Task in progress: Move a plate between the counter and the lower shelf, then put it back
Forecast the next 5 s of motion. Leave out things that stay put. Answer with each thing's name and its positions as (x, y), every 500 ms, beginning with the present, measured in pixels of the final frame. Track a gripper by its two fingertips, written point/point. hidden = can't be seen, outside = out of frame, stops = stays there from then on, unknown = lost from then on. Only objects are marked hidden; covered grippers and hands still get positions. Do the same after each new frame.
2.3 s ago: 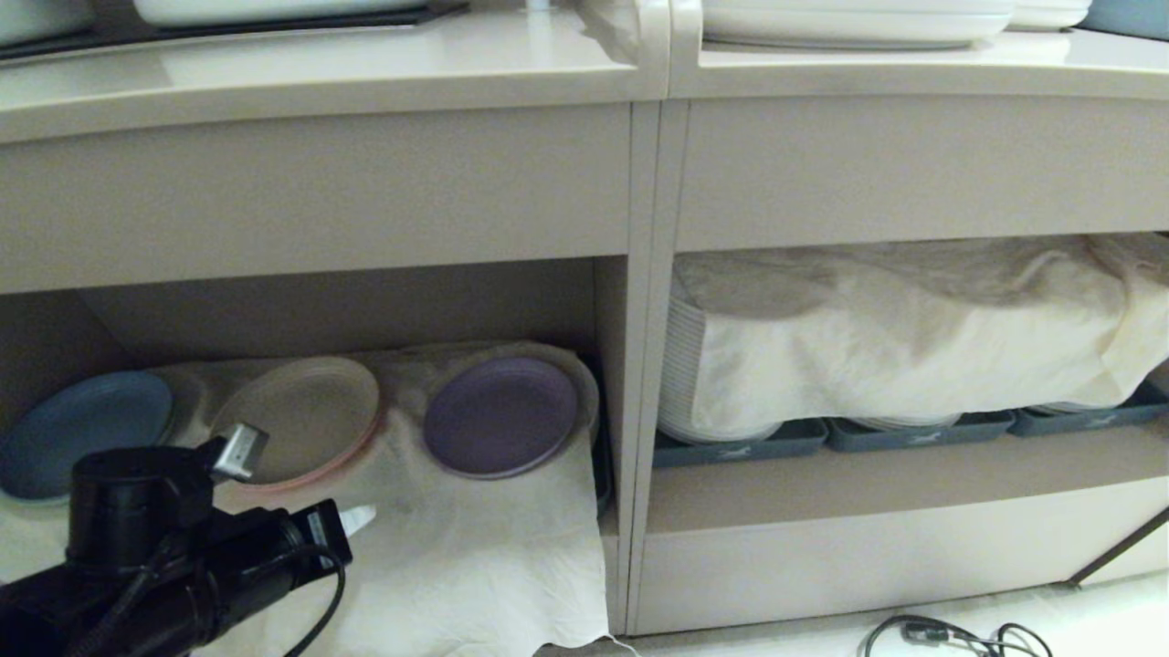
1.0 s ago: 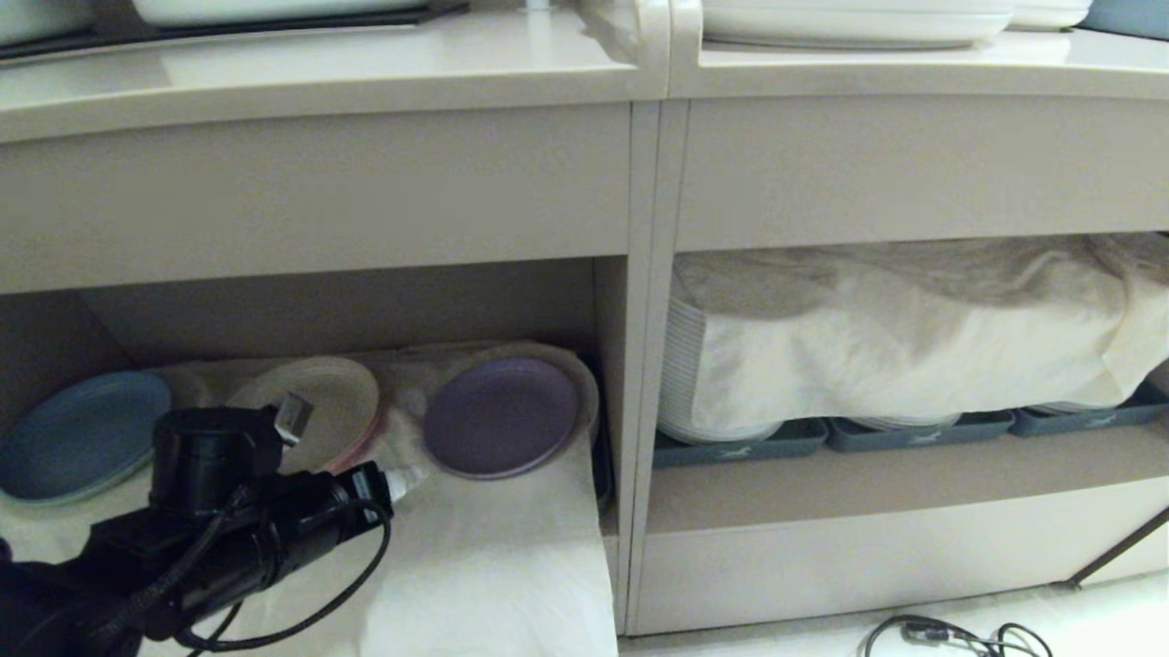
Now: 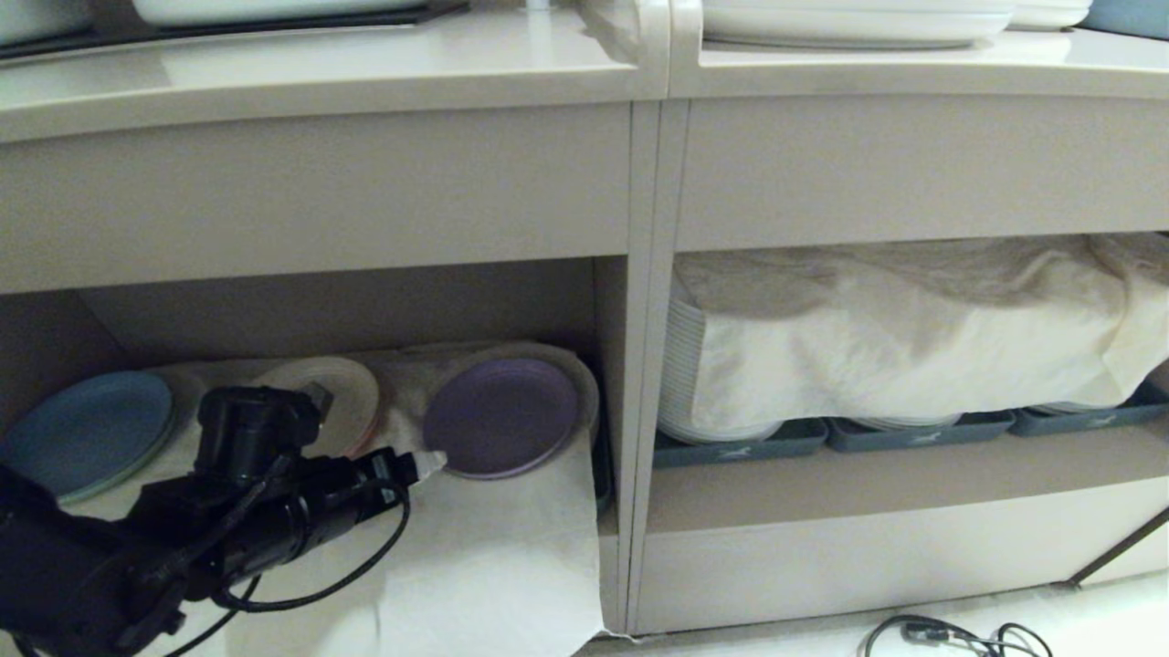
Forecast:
robot's left gripper: (373, 493)/(444, 458) (375, 494)/(448, 458) (377, 489)/(451, 452) (381, 480)/(456, 443) (383, 481)/(457, 443) (394, 480)/(465, 439) (402, 476)/(472, 435) (408, 475)/(475, 433) (411, 470)/(477, 429) (418, 460)/(483, 419) (423, 458)/(488, 417)

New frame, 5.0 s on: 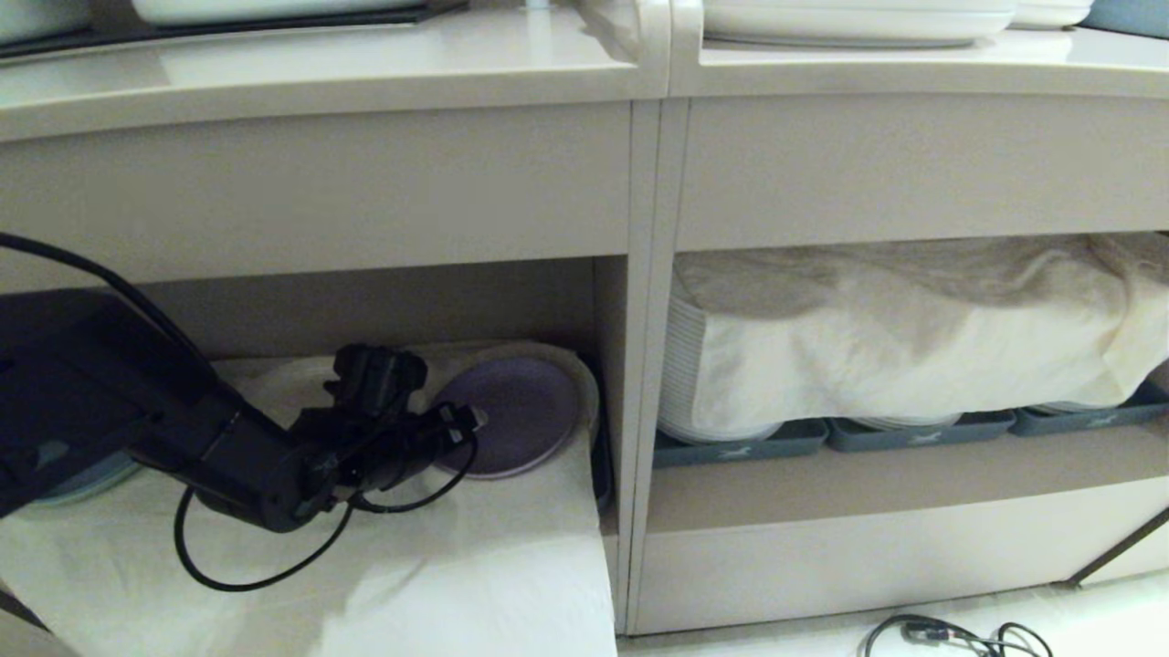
purple plate: (502, 418) (505, 417) (507, 416) (508, 413) (510, 409) (509, 399) (508, 392) (512, 403) (516, 413) (517, 425) (510, 445)
robot's left gripper: (423, 458)/(488, 417) (431, 463)/(497, 422) (435, 467)/(502, 424) (434, 474)/(502, 431) (450, 461)/(488, 437) (463, 453)/(476, 444) (460, 452)/(473, 444) (459, 448)/(464, 445) (457, 456)/(461, 453) (451, 465)/(455, 462) (438, 473)/(442, 470)

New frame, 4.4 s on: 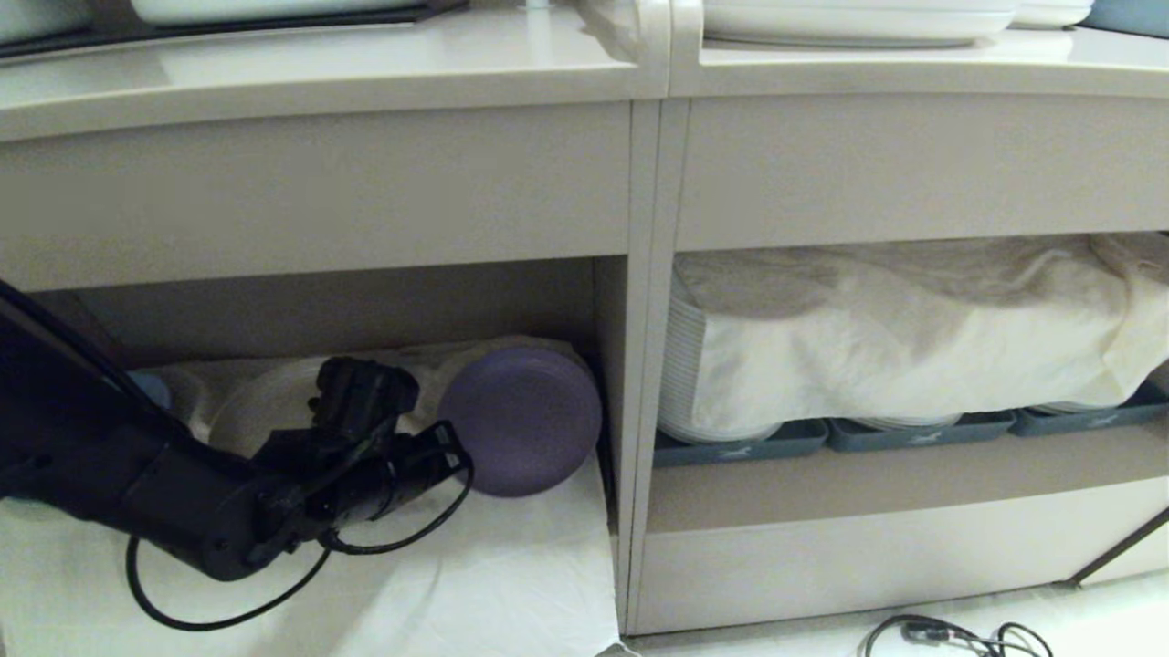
purple plate: (519, 422) (512, 441) (505, 460) (494, 483) (473, 516) (441, 564) (397, 625) (366, 655) (368, 655) (371, 655) (384, 655)
robot's left gripper: (453, 463)/(458, 460) (439, 473)/(444, 470) (428, 482)/(433, 479) (410, 504)/(415, 501) (383, 539)/(388, 535) (345, 586)/(351, 583) outside outside outside outside outside

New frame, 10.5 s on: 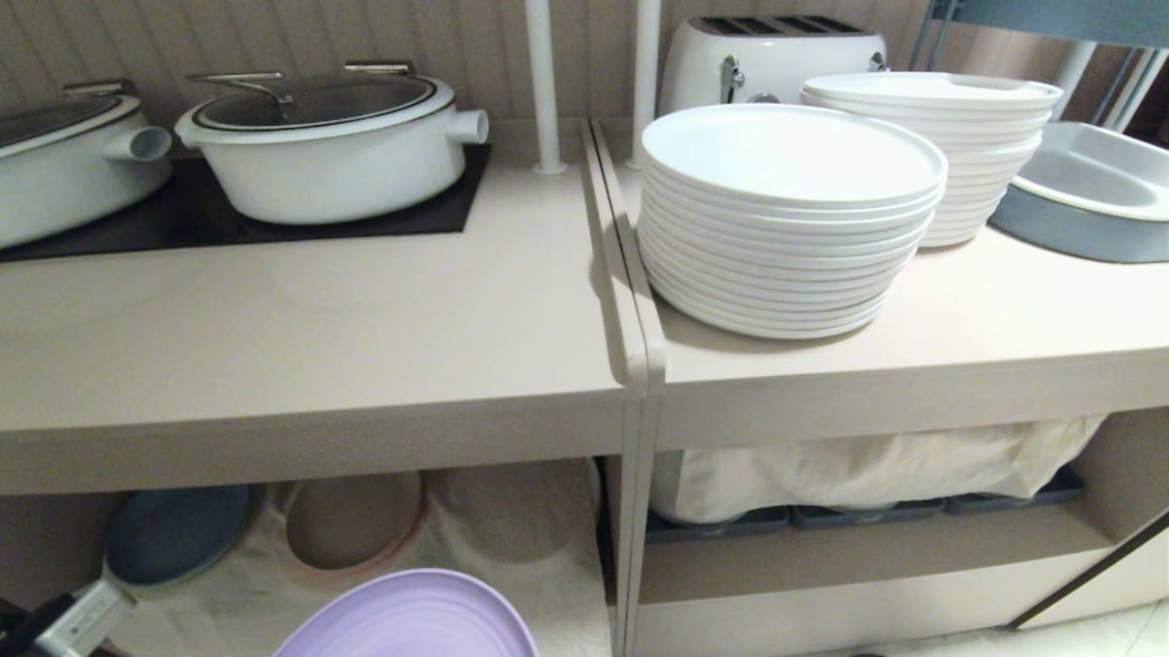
purple plate: (396, 655) (396, 655) (396, 655) (396, 655) (396, 655) (396, 655) (396, 655) (398, 653) (406, 636) (407, 571) (412, 504)
robot's left gripper: outside outside outside outside outside outside outside outside (280, 652)/(287, 649) (295, 585)/(302, 582) (314, 516)/(320, 512)

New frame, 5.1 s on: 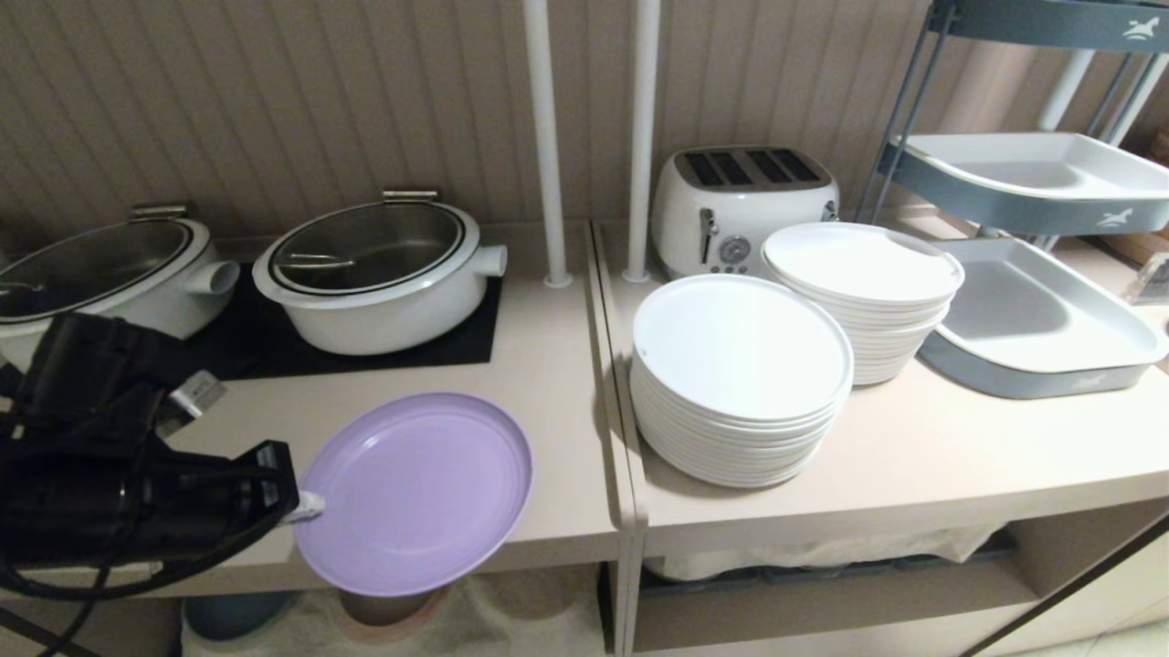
purple plate: (413, 495) (413, 483) (413, 466) (413, 455) (414, 449) (415, 448) (415, 450) stops
robot's left gripper: (314, 512)/(320, 508) (320, 500)/(325, 496) (328, 491)/(333, 487) (329, 474)/(334, 470) (336, 469)/(341, 465) (335, 474)/(340, 470) (335, 476)/(340, 472) (334, 476)/(339, 473) (335, 478)/(340, 475) (312, 492)/(360, 457) (302, 495)/(369, 446)

